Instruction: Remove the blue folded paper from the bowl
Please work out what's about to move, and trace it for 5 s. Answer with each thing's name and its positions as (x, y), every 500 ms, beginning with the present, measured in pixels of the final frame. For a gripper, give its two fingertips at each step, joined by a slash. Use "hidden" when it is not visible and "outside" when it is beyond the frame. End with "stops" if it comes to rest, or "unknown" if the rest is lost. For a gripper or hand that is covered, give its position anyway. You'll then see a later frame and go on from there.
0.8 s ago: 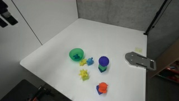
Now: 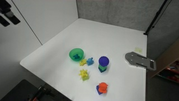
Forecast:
gripper: (18, 24)/(9, 26) (32, 19)/(21, 19) (50, 22)/(39, 21) (64, 31)/(53, 28) (72, 38)/(62, 34) (77, 43)/(68, 40) (80, 48)/(72, 45) (82, 52)/(75, 50) (81, 54)/(74, 52) (81, 55)/(74, 53) (80, 57)/(73, 55)

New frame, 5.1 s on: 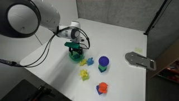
blue folded paper: (76, 57) (75, 54) (74, 51) (72, 49) (68, 48) (65, 48) (64, 52) (64, 55) (65, 58) stops
gripper: (79, 57)/(73, 55) (78, 56)/(75, 55) (76, 51)/(74, 51) (73, 44)/(71, 44) (68, 43)/(66, 43) (66, 47)/(64, 47) (65, 51)/(63, 51) (65, 54)/(64, 54) (66, 55)/(62, 55) (68, 50)/(60, 51) (69, 43)/(61, 43)

